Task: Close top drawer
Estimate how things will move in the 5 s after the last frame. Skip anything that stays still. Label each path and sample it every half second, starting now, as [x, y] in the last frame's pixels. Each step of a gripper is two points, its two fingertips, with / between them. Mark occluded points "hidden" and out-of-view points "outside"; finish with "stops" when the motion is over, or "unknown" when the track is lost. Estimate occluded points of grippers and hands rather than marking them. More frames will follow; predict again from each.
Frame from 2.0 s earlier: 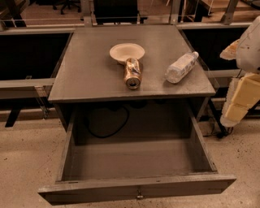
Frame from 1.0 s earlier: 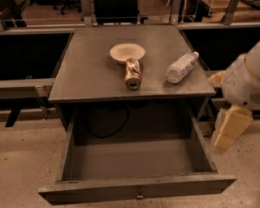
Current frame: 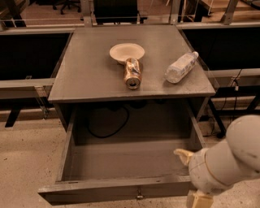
robot gripper: [174, 152]/[193, 206] [171, 169]/[190, 206] [168, 160]/[188, 206] [164, 149]/[186, 206] [163, 144]/[183, 204] [163, 142]/[183, 203] [167, 143]/[185, 204] [167, 153]/[179, 195] [170, 168]/[174, 187] [170, 169]/[174, 186] [171, 169]/[173, 184]

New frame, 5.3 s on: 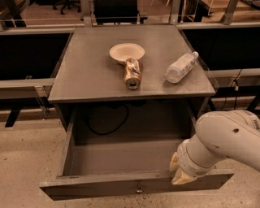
grey top drawer: [136, 151] [136, 151] [136, 151] [136, 151] [136, 151] [136, 151] [135, 148] [135, 144] stops
robot gripper: [171, 170]/[173, 183] [167, 155]/[178, 193] [162, 142]/[182, 203] [155, 137]/[177, 193] [152, 134]/[174, 190] [154, 145]/[171, 188] [157, 156]/[167, 180] [156, 150]/[163, 172] [154, 143]/[166, 176] [152, 136]/[172, 186] [152, 142]/[170, 188]

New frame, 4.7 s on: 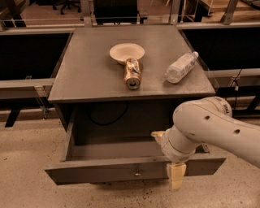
robot gripper: [152, 134]/[174, 189] [153, 146]/[167, 188] [154, 158]/[160, 186] [155, 163]/[158, 179] [158, 176]/[159, 180] [163, 176]/[165, 184] [170, 181]/[172, 186] [174, 182]/[176, 188] [170, 180]/[172, 185] [169, 179]/[171, 185] [168, 177]/[172, 191]

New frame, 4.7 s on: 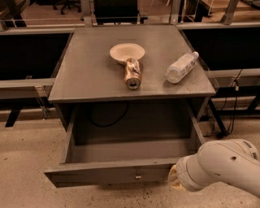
grey top drawer: [135, 144] [135, 143] [134, 139] [134, 136] [134, 136] [134, 136] [134, 136] [134, 136] [134, 135] [134, 133] [133, 129]
robot gripper: [169, 179]/[171, 185] [167, 175]/[173, 194] [166, 165]/[180, 203] [164, 160]/[181, 206] [160, 175]/[170, 204] [156, 183]/[158, 189] [154, 178]/[155, 181] [153, 172]/[154, 178] [152, 166]/[153, 179] [151, 159]/[158, 193] [151, 149]/[161, 198]

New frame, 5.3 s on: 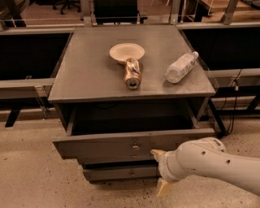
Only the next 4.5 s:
grey top drawer: [133, 129] [133, 129] [133, 129] [133, 129] [133, 128] [132, 125] [132, 123] [132, 121] stops
robot gripper: [151, 152]/[158, 196] [153, 169]/[156, 188] [155, 178]/[156, 182] [158, 170]/[158, 173] [158, 163]/[159, 166] [157, 157]/[158, 160] [155, 151]/[156, 154] [154, 147]/[155, 151] [153, 144]/[154, 147] [151, 143]/[153, 147]

